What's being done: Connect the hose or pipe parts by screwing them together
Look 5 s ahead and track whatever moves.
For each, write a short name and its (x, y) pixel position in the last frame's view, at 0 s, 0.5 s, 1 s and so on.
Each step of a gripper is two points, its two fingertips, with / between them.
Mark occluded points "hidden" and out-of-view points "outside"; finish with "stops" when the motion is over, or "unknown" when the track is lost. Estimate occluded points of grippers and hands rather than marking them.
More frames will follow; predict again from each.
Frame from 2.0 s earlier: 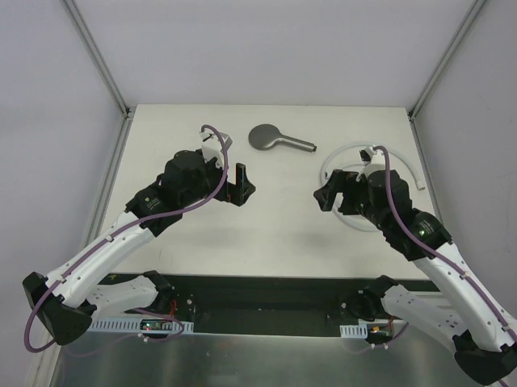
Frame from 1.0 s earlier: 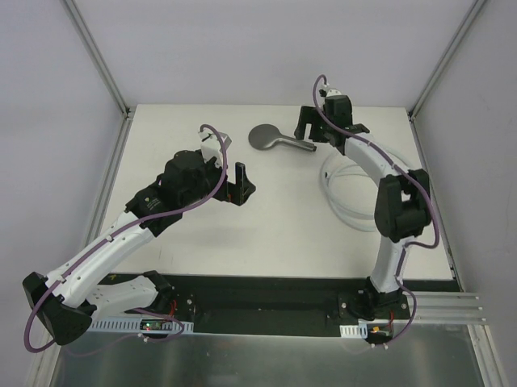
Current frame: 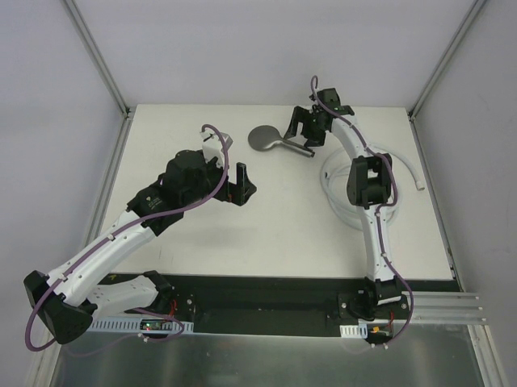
grey shower head: (275, 141) (267, 151) (275, 175) (255, 187) (255, 189) (257, 184) (254, 191) (240, 214) (239, 217) (239, 217) (233, 213)
robot's left gripper: (231, 176)/(256, 187) (231, 176)/(256, 187) (221, 183)/(245, 183) (236, 198)/(254, 192) (258, 203)/(269, 198) (266, 198)/(269, 197) (255, 194)/(258, 193) (220, 170)/(220, 170) (203, 197)/(218, 192) (190, 213)/(209, 205) (191, 213)/(209, 205)
robot's right gripper: (285, 139)/(305, 145) (280, 169)/(289, 168) (283, 198)/(288, 198) (267, 211)/(272, 209) (264, 214)/(269, 213) (264, 212)/(269, 211) (272, 199)/(288, 198) (341, 161)/(364, 169) (259, 204)/(279, 209) (228, 224)/(247, 230) (220, 219)/(233, 224)

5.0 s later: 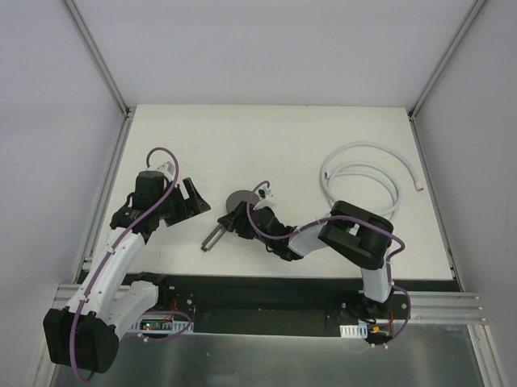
grey shower head: (233, 213) (232, 208) (234, 209) (237, 211) (241, 212) (243, 204) (230, 189) (216, 189) (219, 189) (223, 192) (224, 194)
robot's left gripper: (191, 213)/(209, 206) (195, 224)/(212, 215) (203, 210)/(221, 208) (217, 227)/(233, 229) (228, 224)/(237, 226) (237, 219)/(242, 219) (220, 192)/(225, 191) (216, 208)/(221, 208) (219, 209)/(224, 209) (222, 212)/(227, 212) (222, 213)/(227, 213)
robot's right gripper: (220, 219)/(233, 224) (240, 218)/(244, 220) (257, 219)/(267, 223) (284, 218)/(294, 222) (290, 220)/(302, 224) (293, 216)/(306, 220) (341, 161)/(360, 168) (332, 150)/(349, 151) (374, 155)/(394, 156) (399, 175)/(419, 174) (406, 169)/(425, 170)

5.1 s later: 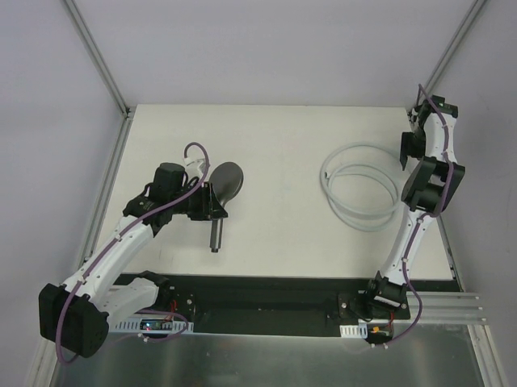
grey shower head: (224, 194) (224, 194) (222, 191) (221, 190) (219, 188) (205, 185) (188, 183) (184, 183) stops
coiled white hose: (366, 184) (366, 184) (366, 184) (366, 184) (362, 182) (336, 178) (315, 172) (317, 169) (319, 169) (320, 170) (320, 176)
robot's left gripper: (223, 213)/(227, 213) (222, 212)/(227, 212) (222, 211)/(226, 211) (221, 210)/(226, 210) (220, 209)/(225, 210) (207, 204)/(213, 204) (188, 202)/(195, 201) stops
robot's right gripper: (406, 170)/(424, 171) (403, 173)/(416, 174) (344, 157)/(363, 161) (329, 149)/(343, 158) (319, 159)/(330, 164) (285, 170)/(286, 169) (294, 210)/(294, 208) (296, 196)/(308, 179) (266, 137)/(285, 144) (272, 157)/(283, 161) (271, 170)/(271, 169)

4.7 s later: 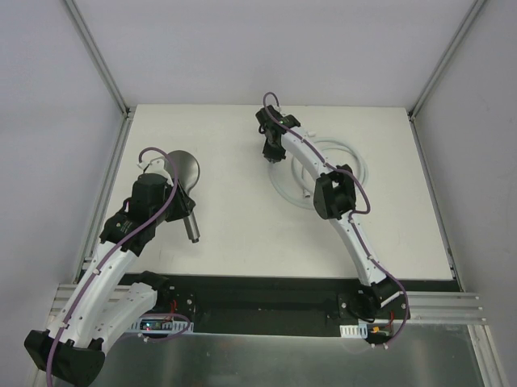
grey shower head: (185, 183) (180, 184) (181, 184) (180, 181) (178, 183) (179, 186) (179, 186) (179, 186) (179, 186) (186, 174) (195, 158)
coiled white hose: (321, 170) (319, 181) (319, 185) (321, 185) (322, 181) (322, 178) (322, 178) (322, 178) (324, 180) (324, 183) (323, 185)
robot's left gripper: (187, 203)/(193, 201) (188, 204)/(194, 201) (188, 201)/(193, 197) (188, 198)/(193, 194) (186, 200)/(191, 196) (187, 203)/(192, 200) (188, 203)/(193, 199) (188, 202)/(193, 199) (188, 202)/(193, 199) (197, 187)/(201, 184) (207, 168)/(209, 166)
robot's right gripper: (272, 161)/(275, 161) (275, 209)/(276, 208) (278, 232)/(278, 230) (270, 246)/(270, 228) (248, 182)/(266, 176) (263, 163)/(281, 166) (267, 162)/(282, 166) (267, 160)/(275, 163) (264, 168)/(267, 168) (266, 198)/(268, 195) (250, 208)/(252, 204)

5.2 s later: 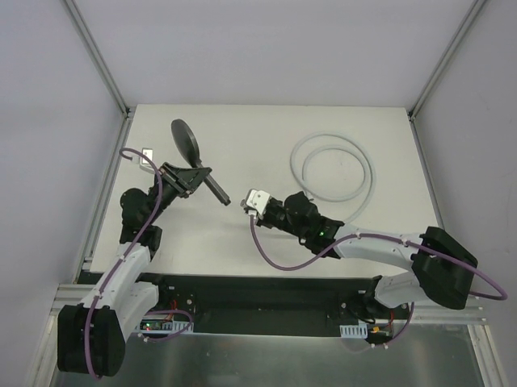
grey shower head: (195, 157) (194, 152) (195, 152) (195, 152) (195, 152) (195, 152) (196, 153) (201, 156) (206, 157) (211, 157) (217, 158)
robot's left gripper: (207, 168)/(208, 167) (206, 162)/(208, 162) (207, 161)/(209, 162) (207, 162)/(209, 162) (209, 162)/(212, 163) (209, 163)/(212, 164) (211, 165)/(213, 166) (217, 169)/(220, 170) (220, 170)/(222, 172) (226, 171)/(227, 173) (229, 171)/(230, 172)
robot's right gripper: (245, 207)/(247, 202) (236, 202)/(238, 198) (233, 200)/(235, 196) (231, 201)/(233, 197) (231, 200)/(233, 197) (231, 200)/(234, 196) (234, 198)/(237, 195) (239, 203)/(240, 200) (240, 204)/(242, 201) (244, 204)/(246, 201) (250, 204)/(250, 201)

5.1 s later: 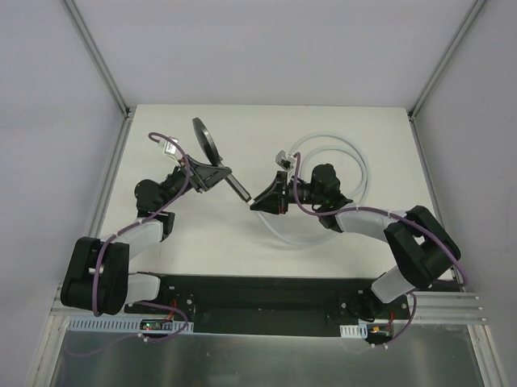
grey shower head: (218, 158) (220, 156) (225, 156) (228, 161) (230, 168) (224, 167) (220, 166) (218, 167) (217, 166) (218, 166) (226, 173)
robot's left gripper: (230, 170)/(231, 171) (231, 169)/(232, 170) (237, 170)/(237, 171) (239, 171)/(240, 172) (240, 182)/(242, 184) (234, 182)/(237, 182) (232, 182)/(234, 182) (229, 181)/(232, 181) (228, 181)/(231, 181) (229, 181)/(232, 181) (236, 185)/(237, 186)
robot's right gripper: (250, 204)/(251, 201) (251, 203)/(252, 201) (252, 207)/(252, 206) (257, 206)/(258, 203) (263, 190)/(266, 183) (251, 207)/(270, 181) (240, 218)/(258, 195) (235, 221)/(250, 201) (239, 218)/(252, 205) (247, 214)/(249, 212) (253, 217)/(256, 214)

